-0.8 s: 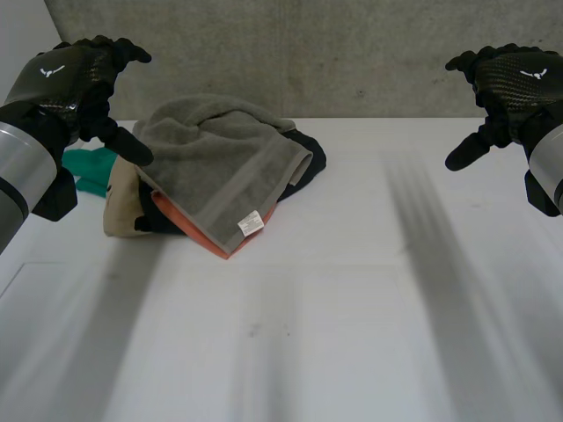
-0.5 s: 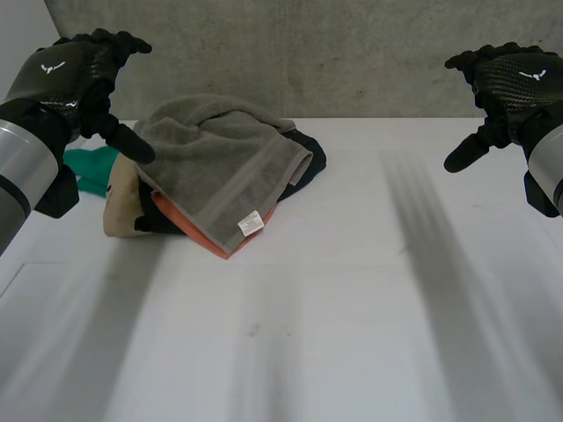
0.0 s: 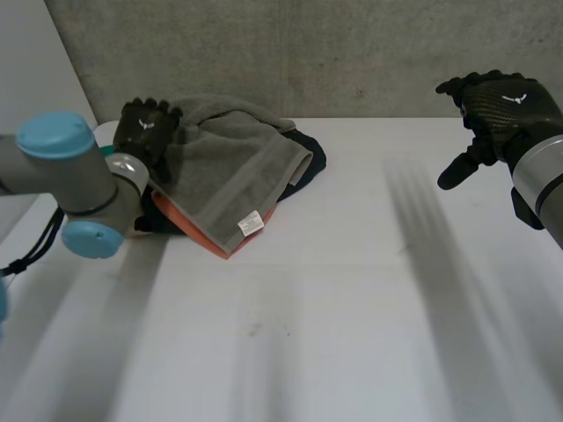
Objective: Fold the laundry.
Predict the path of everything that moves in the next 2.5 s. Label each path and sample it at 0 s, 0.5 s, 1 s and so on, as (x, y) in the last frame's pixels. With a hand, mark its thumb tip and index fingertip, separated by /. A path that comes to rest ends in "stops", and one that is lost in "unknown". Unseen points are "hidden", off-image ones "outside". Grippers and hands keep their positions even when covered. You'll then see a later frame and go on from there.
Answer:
gray towel: (222, 163) (229, 138) (321, 215) (394, 276) stops
orange towel: (216, 183) (219, 180) (217, 169) (212, 161) (196, 162) (179, 162)
black garment: (227, 177) (224, 171) (221, 168) stops
left robot hand: (167, 179)/(181, 113) (183, 84)/(191, 35) (273, 156)/(296, 83) (326, 210)/(358, 123) (226, 193)/(245, 130) (126, 175)/(133, 137)
right robot hand: (442, 185)/(437, 91) (435, 201)/(428, 114) (447, 192)/(440, 104) (452, 193)/(440, 105) (422, 238)/(398, 156) (393, 284)/(356, 208)

